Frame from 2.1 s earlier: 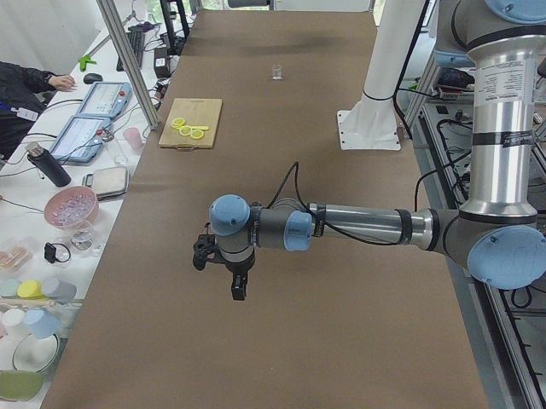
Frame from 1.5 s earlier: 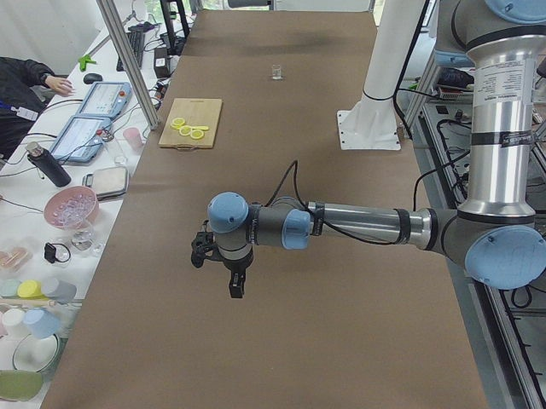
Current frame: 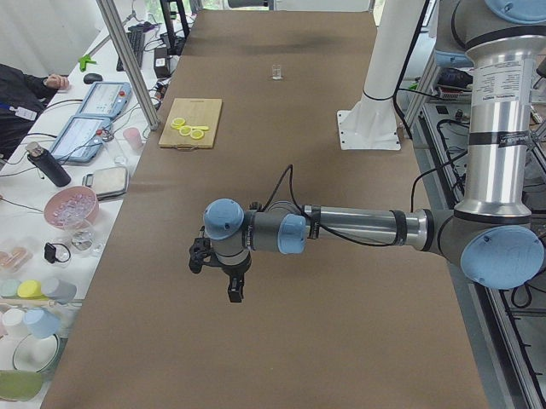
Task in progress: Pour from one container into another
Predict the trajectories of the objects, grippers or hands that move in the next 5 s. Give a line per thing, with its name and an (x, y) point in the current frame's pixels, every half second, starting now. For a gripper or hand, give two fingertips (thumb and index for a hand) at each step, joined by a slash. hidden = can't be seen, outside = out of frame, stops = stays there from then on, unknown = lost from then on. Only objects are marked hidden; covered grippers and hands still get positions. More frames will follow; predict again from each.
person's hand: (65, 79)/(67, 86) outside outside outside outside outside outside (7, 106)/(9, 113) (21, 108)/(22, 115) (36, 110)/(35, 117) (38, 110)/(37, 118)
robot's left gripper: (240, 296)/(244, 267) (234, 293)/(239, 264) (232, 291)/(237, 262) (219, 280)/(225, 251) (212, 257)/(216, 229) (213, 231)/(216, 205) (221, 211)/(221, 188) (225, 209)/(223, 187) (234, 210)/(230, 189) (240, 207)/(237, 186) (251, 208)/(249, 188)
robot's right gripper: (268, 8)/(268, 1) (267, 8)/(268, 1) (266, 9)/(266, 2) (265, 12)/(265, 6) (266, 13)/(265, 9) (270, 25)/(267, 20) (274, 39)/(269, 33) (278, 51)/(271, 44) (285, 56)/(278, 50) (286, 65)/(278, 59) (285, 67)/(276, 60)

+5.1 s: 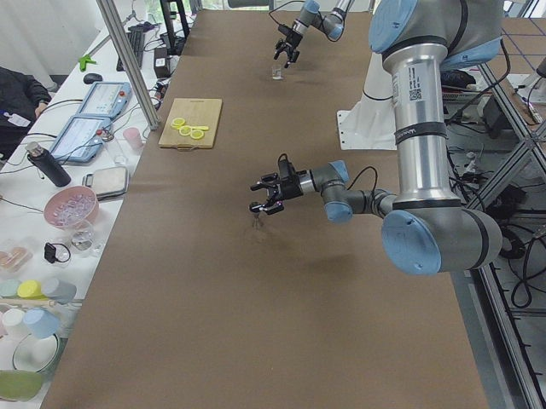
small clear glass beaker: (276, 72) (276, 72) (276, 72) (276, 72) (276, 72) (277, 72) (270, 61) (263, 45) (258, 25) (254, 10) (255, 17)
steel jigger: (256, 216) (256, 216) (256, 216) (256, 216) (256, 216) (256, 216) (256, 216) (256, 215) (255, 212) (256, 207) (260, 190)
person's hand: (38, 110)/(37, 118) (38, 110)/(37, 118) (38, 110)/(37, 118) (38, 110)/(37, 118) (38, 110)/(37, 118) (38, 110)/(37, 118) outside outside outside (7, 124)/(13, 135) outside
robot's left gripper: (252, 209)/(251, 190) (254, 215)/(253, 195) (253, 216)/(252, 197) (251, 220)/(251, 201) (252, 224)/(252, 205) (253, 222)/(252, 206) (251, 219)/(251, 210) (251, 220)/(251, 212) (251, 218)/(251, 214) (251, 210)/(251, 205) (254, 196)/(254, 192)
robot's right gripper: (286, 69)/(276, 61) (284, 77)/(275, 69) (283, 78)/(274, 71) (282, 78)/(274, 72) (281, 78)/(275, 73) (280, 78)/(275, 74) (277, 72)/(272, 68) (263, 40)/(257, 37) (260, 17)/(254, 15) (259, 15)/(253, 12) (260, 24)/(253, 22)

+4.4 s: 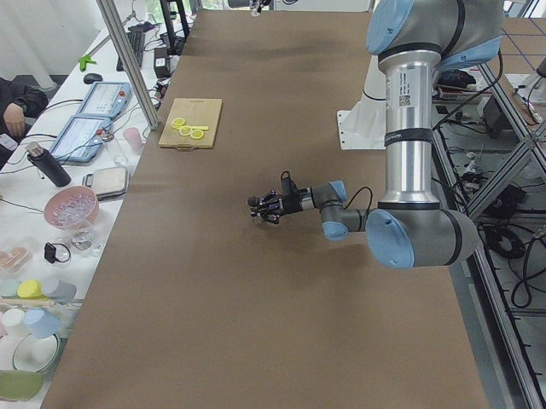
small clear glass beaker: (254, 9) (255, 16) (256, 23) (259, 28) (263, 31) (264, 37) (265, 43) (266, 49) stops
steel jigger: (255, 210) (259, 193) (263, 176) (269, 153) (276, 124) hidden hidden hidden hidden hidden hidden
robot's left gripper: (251, 212)/(251, 208) (253, 198)/(253, 194) (258, 182)/(259, 179) (267, 156)/(269, 153) (274, 127)/(277, 125) (263, 106)/(267, 106) (256, 98)/(260, 98) (255, 92)/(259, 93) (260, 86)/(264, 86) stops
robot's right gripper: (259, 14)/(253, 12) (260, 23)/(253, 21) (260, 28)/(253, 26) (264, 31)/(256, 30) (269, 34)/(261, 34) (274, 46)/(265, 46) (276, 54)/(266, 54) (272, 58)/(263, 58) (271, 63)/(262, 63) (274, 64)/(265, 64) (276, 63)/(267, 63)

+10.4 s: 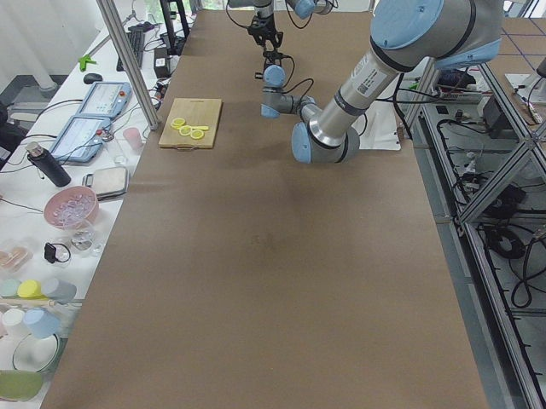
small clear glass beaker: (270, 46) (270, 41) (269, 38) (269, 34) (266, 38) (261, 42) (260, 48) (263, 59) (264, 66) (266, 68) (267, 70)
steel jigger: hidden hidden hidden hidden hidden hidden hidden (264, 104) (259, 107) (250, 112) (240, 117)
robot's left gripper: (267, 78)/(271, 78) (267, 77)/(271, 77) (268, 74)/(272, 74) (268, 72)/(272, 72) (268, 74)/(272, 74) (267, 81)/(271, 82) (263, 93)/(268, 93) (262, 104)/(267, 104) (258, 110)/(262, 109) (249, 113)/(253, 112) (235, 120)/(239, 118)
robot's right gripper: (277, 54)/(268, 53) (275, 48)/(266, 46) (276, 45)/(267, 43) (275, 41)/(267, 39) (270, 45)/(262, 42) (266, 48)/(259, 45) (262, 55)/(256, 52) (265, 67)/(259, 64) (268, 72)/(262, 69) stops

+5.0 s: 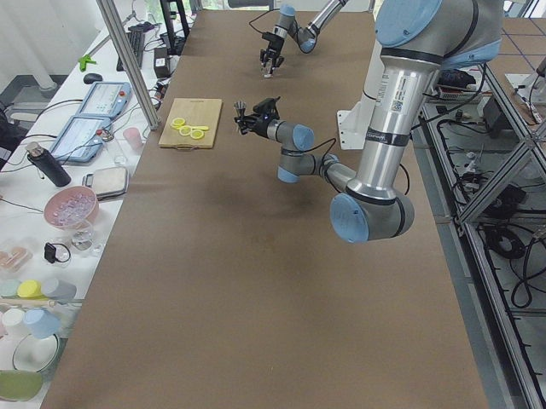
steel jigger: (241, 117) (228, 128) (221, 142) (218, 153) (215, 163) (211, 174) (211, 185) (212, 196) (212, 204) (211, 201) (211, 199)
robot's left gripper: (236, 119)/(240, 117) (223, 131)/(226, 128) (217, 146)/(218, 142) (213, 161)/(214, 157) (210, 170)/(210, 166) (207, 183)/(206, 179) (209, 201)/(206, 197) (211, 211)/(208, 207) (209, 209)/(207, 206) stops
robot's right gripper: (271, 75)/(264, 72) (274, 74)/(262, 70) (275, 73)/(263, 67) (277, 60)/(265, 55) (272, 44)/(264, 39) (271, 34)/(267, 28) (280, 28)/(279, 20) (283, 17)/(285, 10) (282, 9)/(285, 2) (285, 8)/(287, 1) (288, 9)/(287, 2)

